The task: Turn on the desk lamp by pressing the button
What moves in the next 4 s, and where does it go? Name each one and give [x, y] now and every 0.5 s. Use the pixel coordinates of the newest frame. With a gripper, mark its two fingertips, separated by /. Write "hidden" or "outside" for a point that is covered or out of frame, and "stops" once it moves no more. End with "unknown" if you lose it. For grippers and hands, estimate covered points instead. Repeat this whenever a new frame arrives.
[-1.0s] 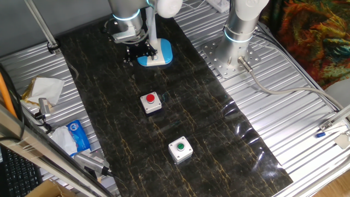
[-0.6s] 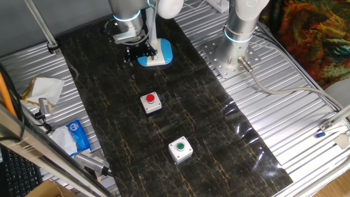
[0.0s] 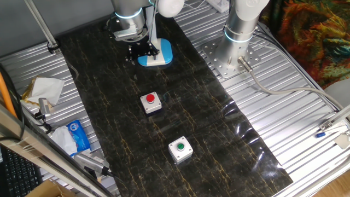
gripper: [154, 59]/[134, 64] [154, 59]/[135, 64] [154, 59]/[135, 63] [154, 59]/[135, 63] [154, 58]/[134, 63] [155, 55]/[135, 59] [155, 56]/[135, 60] [149, 56]/[129, 60] [143, 59]/[124, 60]

